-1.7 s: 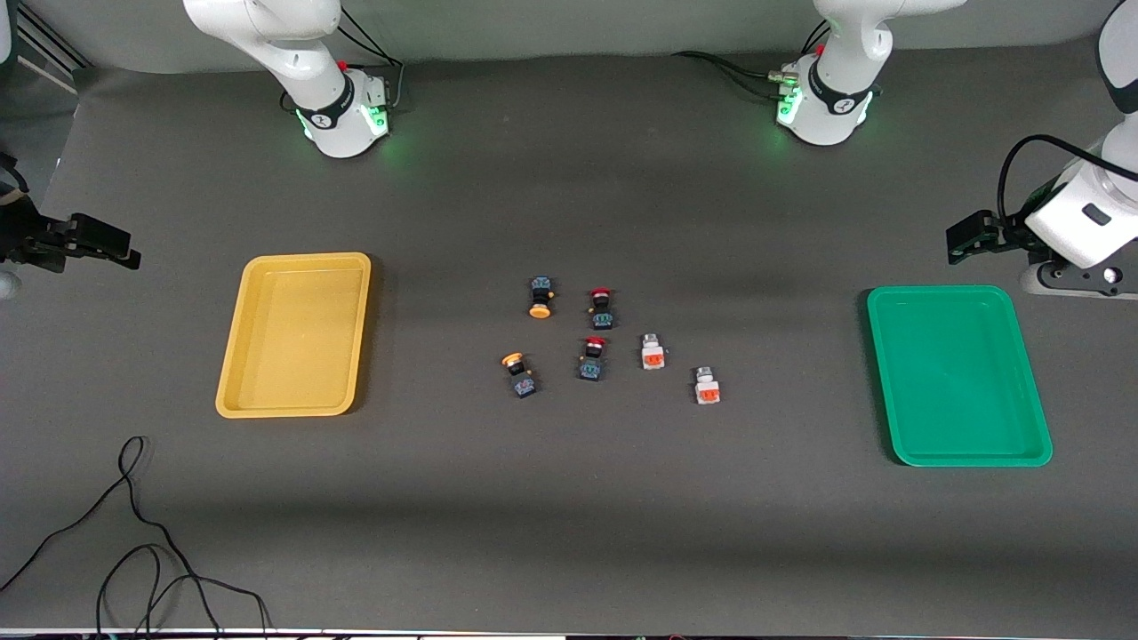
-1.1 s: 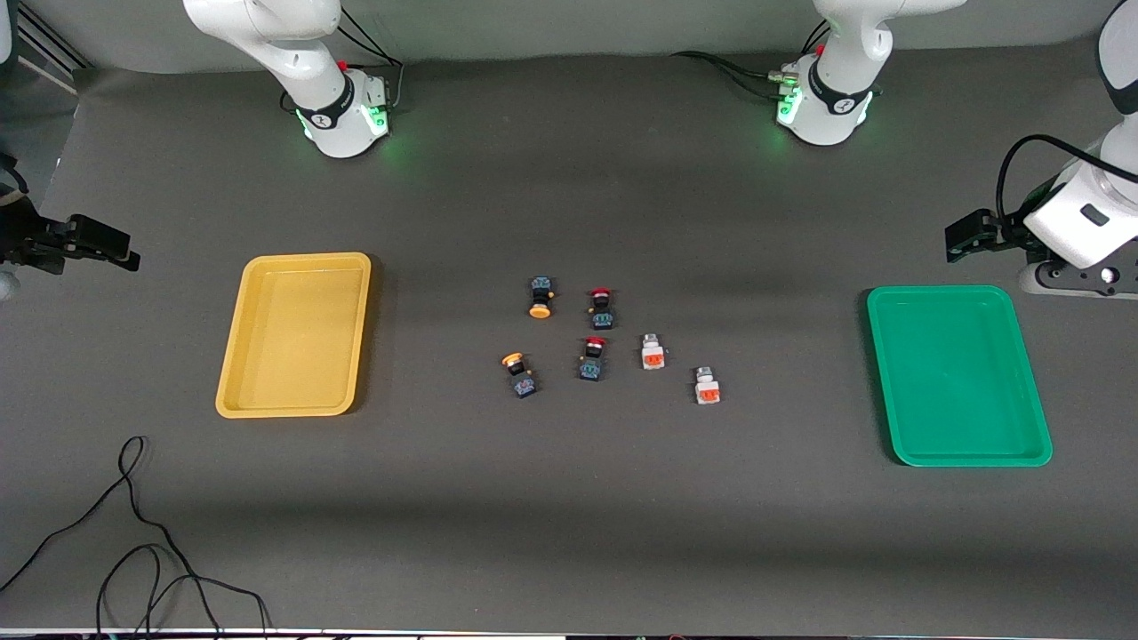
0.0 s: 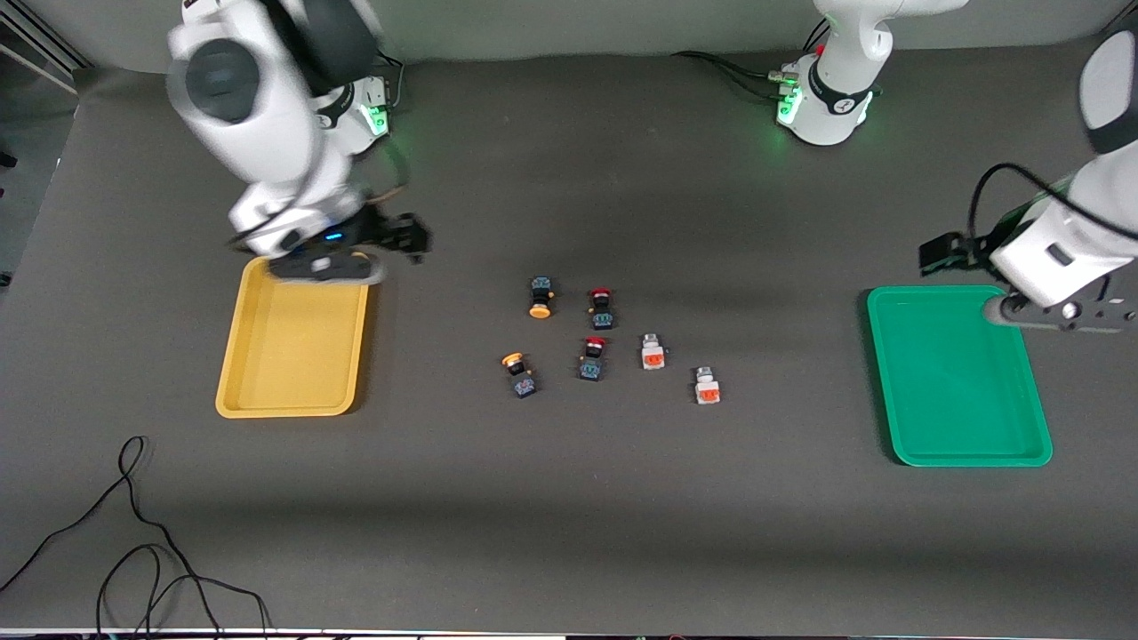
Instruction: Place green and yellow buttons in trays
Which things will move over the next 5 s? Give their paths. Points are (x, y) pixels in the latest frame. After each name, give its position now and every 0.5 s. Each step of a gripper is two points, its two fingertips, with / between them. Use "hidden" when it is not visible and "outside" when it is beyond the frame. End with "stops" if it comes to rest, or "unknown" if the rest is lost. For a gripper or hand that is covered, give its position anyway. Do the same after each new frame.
yellow-capped black button: (541, 297) (541, 297) (541, 297) (541, 297) hidden hidden hidden (361, 310) (199, 331) (240, 335) (264, 340)
white and orange button: (706, 386) (706, 386) (706, 386) (706, 386) (706, 386) (706, 386) (739, 370) (896, 324) (1018, 323) (1000, 354) (969, 373)
robot's left gripper: (926, 271)/(995, 275) (827, 343)/(888, 341) (739, 394)/(791, 394) (711, 399)/(758, 398) (694, 392)/(739, 389) (695, 390)/(716, 389) (726, 377)/(748, 374) (895, 331)/(923, 327) (1001, 328)/(1030, 325) (996, 361)/(1021, 361) (947, 378)/(969, 378)
robot's right gripper: (352, 259)/(413, 259) (476, 230)/(532, 234) (501, 265)/(552, 270) (513, 295)/(557, 300) (515, 302)/(555, 306) (529, 307)/(545, 308) (514, 286)/(532, 289) (343, 321)/(363, 323) (187, 340)/(206, 338) (244, 341)/(259, 338) (253, 356)/(279, 350)

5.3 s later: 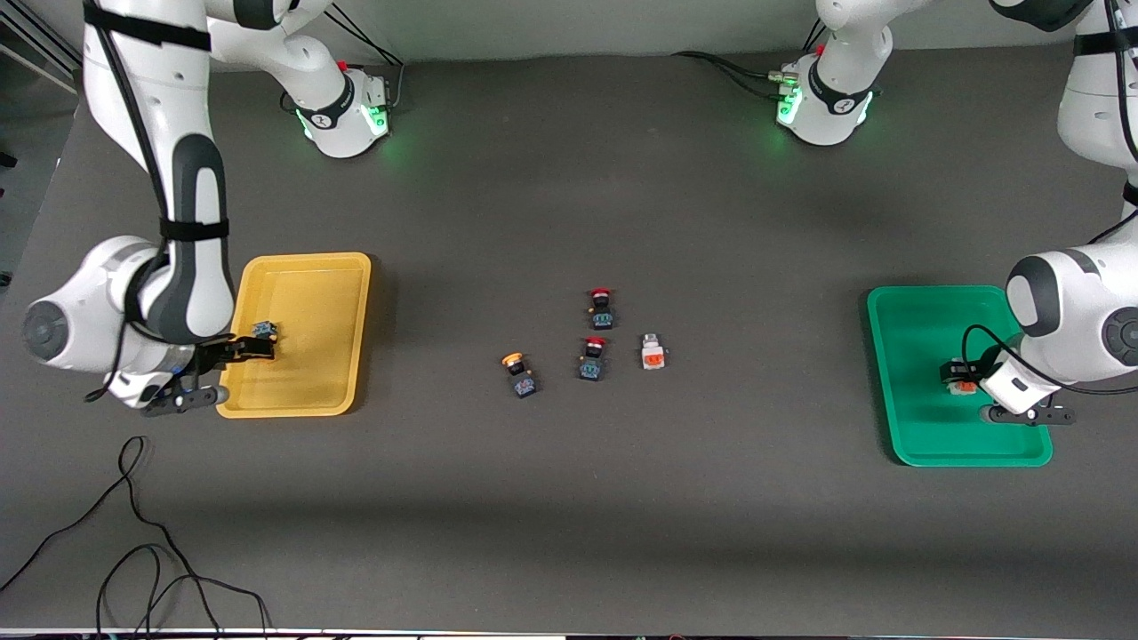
yellow-capped black button: (519, 375) (519, 375) (519, 375) (519, 375) (519, 375) (519, 375) (514, 375) (444, 370) (315, 363) (285, 349) (323, 345)
white and orange button: (653, 352) (653, 352) (653, 352) (653, 352) (653, 352) hidden hidden hidden (750, 332) (967, 336) (1001, 353)
robot's left gripper: (946, 379)/(974, 379) (964, 350)/(1020, 352) (869, 333)/(928, 327) (696, 363)/(747, 352) (655, 371)/(700, 362) (631, 355)/(676, 348) (623, 352)/(664, 346) (653, 356)/(673, 354) (774, 329)/(800, 323) (949, 333)/(980, 331) (989, 348)/(1018, 348)
robot's right gripper: (226, 363)/(269, 354) (231, 371)/(286, 361) (407, 351)/(462, 344) (471, 356)/(523, 348) (491, 377)/(537, 370) (506, 377)/(533, 373) (505, 378)/(525, 375) (447, 368)/(470, 366) (302, 357)/(324, 359) (276, 345)/(296, 346) (314, 344)/(332, 344)

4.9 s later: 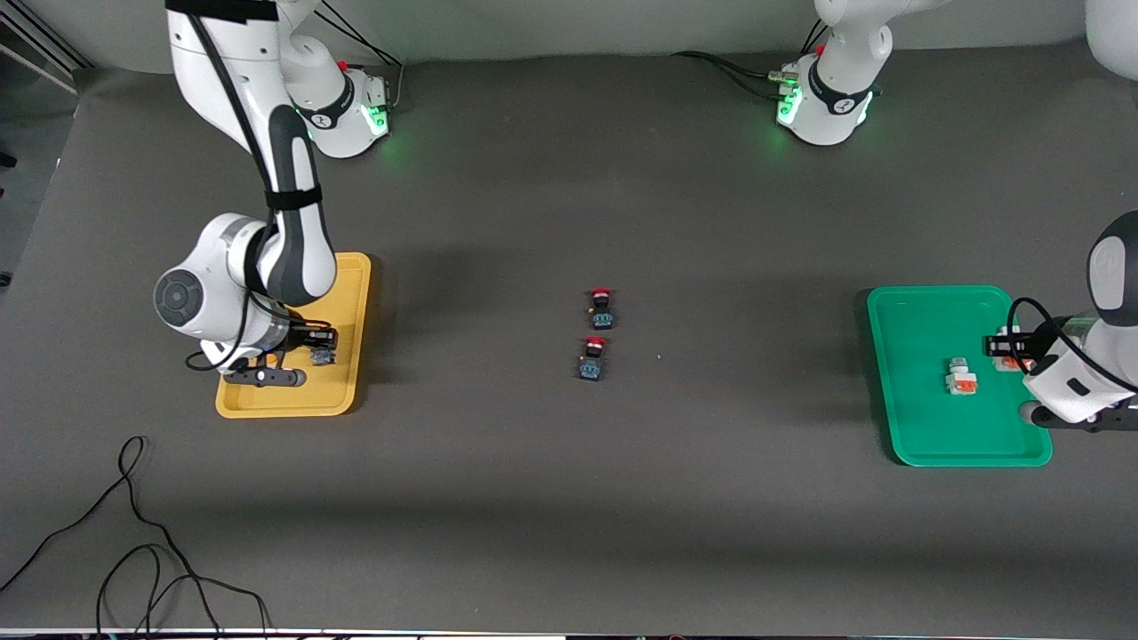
white and orange button: (1006, 350) (959, 371) (926, 379) (910, 383) (925, 382) stops
robot's left gripper: (990, 344)/(1019, 344) (939, 368)/(963, 367) (905, 381)/(927, 381) (893, 383)/(914, 383) (911, 380)/(935, 379) (930, 371)/(983, 370) (1012, 305)/(1085, 300) (1018, 276)/(1092, 272) (1000, 276)/(1073, 274) (961, 288)/(1035, 290) (916, 269)/(985, 274)
robot's right gripper: (312, 343)/(330, 344) (303, 346)/(344, 347) (246, 342)/(297, 340) (194, 320)/(253, 315) (155, 307)/(220, 299) (122, 284)/(185, 276) (107, 271)/(169, 265) (108, 267)/(172, 264) stops

